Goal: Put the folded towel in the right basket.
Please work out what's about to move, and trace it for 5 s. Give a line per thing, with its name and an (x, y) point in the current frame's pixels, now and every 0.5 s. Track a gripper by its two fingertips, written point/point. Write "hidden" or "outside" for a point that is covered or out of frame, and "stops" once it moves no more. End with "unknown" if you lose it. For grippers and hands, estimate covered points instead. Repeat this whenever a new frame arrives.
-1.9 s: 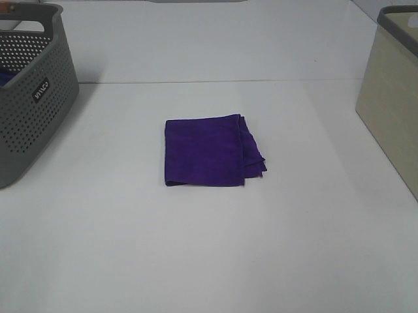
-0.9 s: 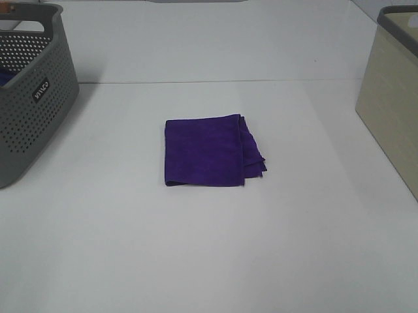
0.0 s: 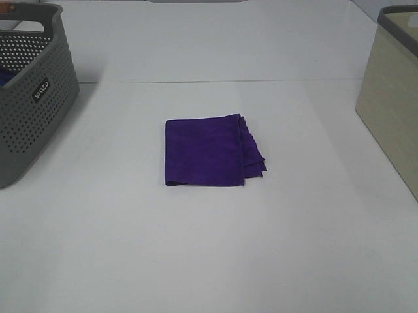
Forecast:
folded purple towel: (210, 151) (210, 151) (210, 151) (210, 151) (210, 151) (210, 151) (210, 151) (210, 151) (210, 151) (200, 151) (182, 151)
black robot gripper: outside outside outside outside outside (369, 50)/(417, 82) (287, 72)/(336, 101) (251, 98)/(296, 120) (244, 119)/(287, 138) (231, 132)/(266, 146) (209, 140)/(231, 148)

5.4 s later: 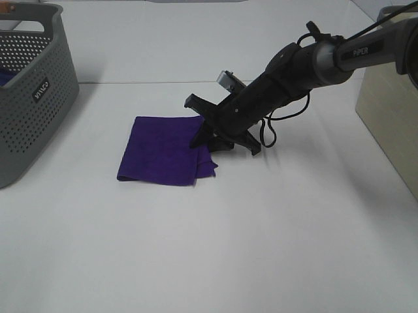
folded purple towel: (168, 151) (166, 158) (182, 147) (264, 80) hidden hidden hidden hidden hidden hidden hidden
black robot gripper: (191, 147)/(204, 149) (192, 155)/(201, 156) (202, 138)/(208, 138) (230, 68)/(234, 67) outside outside outside outside outside outside outside

